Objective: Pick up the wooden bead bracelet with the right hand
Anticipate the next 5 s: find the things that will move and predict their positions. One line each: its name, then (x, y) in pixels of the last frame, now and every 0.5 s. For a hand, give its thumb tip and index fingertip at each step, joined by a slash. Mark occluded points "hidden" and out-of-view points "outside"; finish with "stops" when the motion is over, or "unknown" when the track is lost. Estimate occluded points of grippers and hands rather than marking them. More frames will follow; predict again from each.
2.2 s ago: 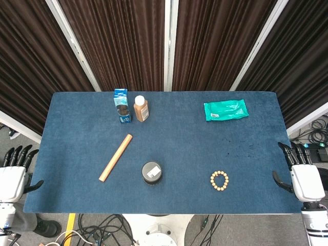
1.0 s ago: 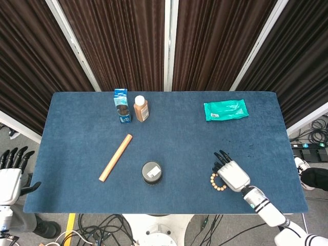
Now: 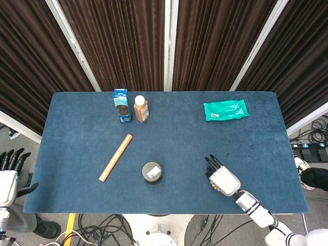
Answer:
wooden bead bracelet: (219, 181) (216, 172) (224, 167) (233, 166) (228, 161) (221, 153) (214, 149) (209, 148) (208, 148) (209, 150) (209, 153)
left robot hand: (38, 183)/(31, 153) (40, 182)/(34, 151) (43, 181)/(38, 150) (46, 181)/(42, 150) (47, 181)/(43, 150) (46, 181)/(42, 150) (46, 182)/(41, 151) stops
right robot hand: (209, 177)/(206, 174) (218, 168)/(216, 164) (228, 162)/(226, 157) (238, 164)/(237, 160) (234, 160)/(232, 156) (227, 155)/(224, 150) (226, 146)/(216, 148) (218, 144)/(207, 153) (212, 145)/(204, 157) (212, 147)/(205, 160) (212, 149)/(206, 164)

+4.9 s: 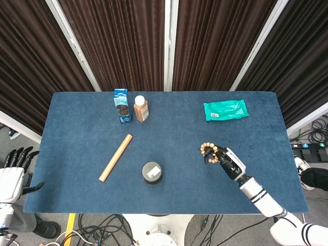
wooden bead bracelet: (210, 152) (208, 155) (207, 154) (206, 155) (206, 157) (205, 158) (204, 160) (206, 156) stops
right robot hand: (213, 148)/(206, 163) (211, 150)/(203, 165) (210, 150)/(200, 163) (209, 152)/(200, 166) (209, 153)/(200, 167) (208, 155)/(200, 168) (208, 154)/(200, 169) (208, 153)/(203, 168) (212, 153)/(206, 168) stops

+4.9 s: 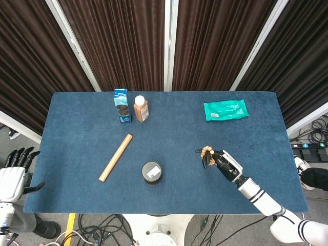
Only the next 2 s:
wooden bead bracelet: (208, 156) (208, 156) (206, 155) (207, 152) (198, 149)
right robot hand: (211, 154)/(205, 168) (211, 156)/(202, 169) (209, 155)/(196, 164) (208, 149)/(195, 160) (201, 160)/(196, 151)

